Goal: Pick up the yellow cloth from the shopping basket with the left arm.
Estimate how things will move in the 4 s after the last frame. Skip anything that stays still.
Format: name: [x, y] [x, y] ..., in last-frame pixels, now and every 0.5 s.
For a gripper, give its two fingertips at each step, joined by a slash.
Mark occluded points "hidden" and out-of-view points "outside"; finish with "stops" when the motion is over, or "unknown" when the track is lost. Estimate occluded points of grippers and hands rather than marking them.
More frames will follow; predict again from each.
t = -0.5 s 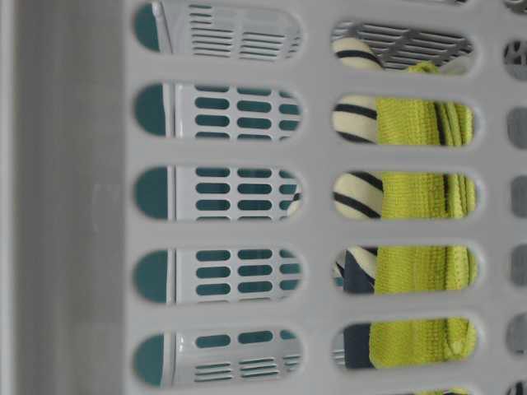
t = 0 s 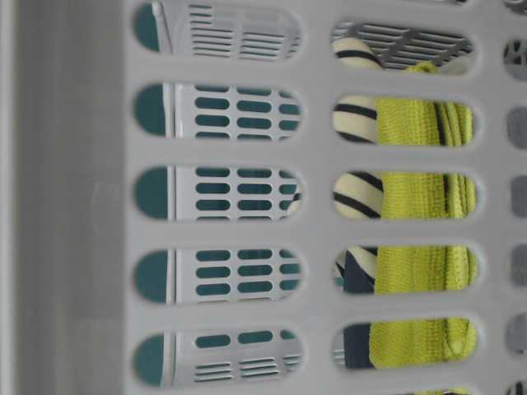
black and white robot gripper: outside outside [287, 230]/[287, 242] [430, 218]/[429, 237] [448, 222]/[447, 234] outside outside outside outside

